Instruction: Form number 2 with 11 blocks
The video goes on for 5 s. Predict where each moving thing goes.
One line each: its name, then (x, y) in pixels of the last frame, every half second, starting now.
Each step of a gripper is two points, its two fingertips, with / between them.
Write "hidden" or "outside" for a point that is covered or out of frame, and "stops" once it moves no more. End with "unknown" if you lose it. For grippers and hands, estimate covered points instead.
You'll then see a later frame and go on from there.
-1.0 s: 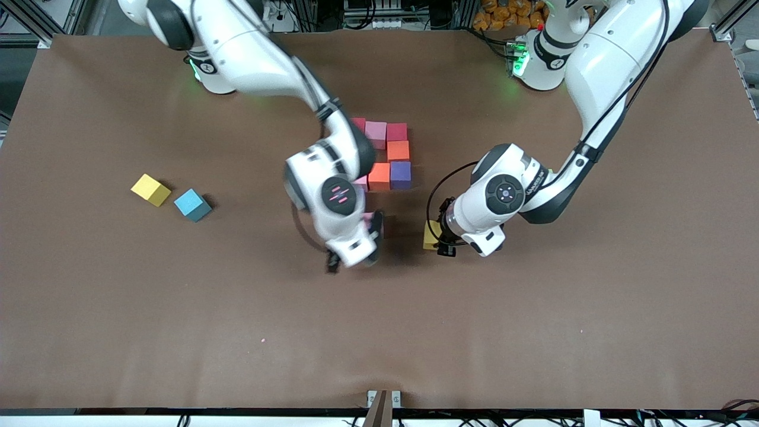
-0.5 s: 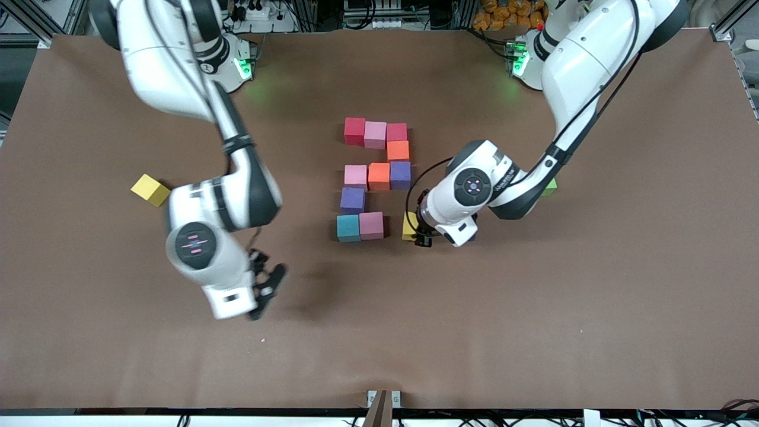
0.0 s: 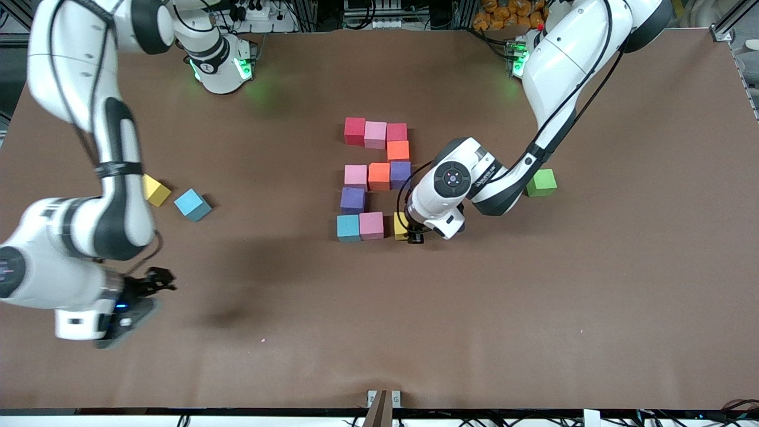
robot's left gripper: (408, 235)/(406, 216) (402, 232)/(401, 214) (401, 231)/(399, 212) (401, 232)/(399, 214) (400, 233)/(399, 214) (398, 231)/(397, 212) (399, 237)/(397, 208) (405, 238)/(403, 205) (443, 247)/(450, 213) (513, 263)/(534, 232) (564, 250)/(598, 228)
robot's right gripper: (143, 314)/(175, 288) (137, 287)/(169, 268) (134, 249)/(167, 235) (123, 216)/(160, 206) (69, 201)/(110, 194) (33, 177)/(79, 173) (19, 173)/(70, 167) (21, 172)/(72, 166) (27, 160)/(76, 156) stops

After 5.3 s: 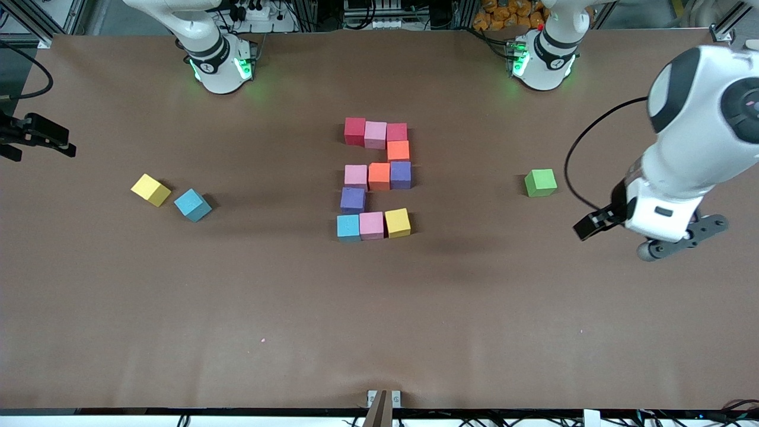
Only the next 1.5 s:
robot's left gripper: (583, 236)/(623, 218) (609, 208)/(655, 200) (633, 178)/(680, 172) (643, 155)/(692, 152)

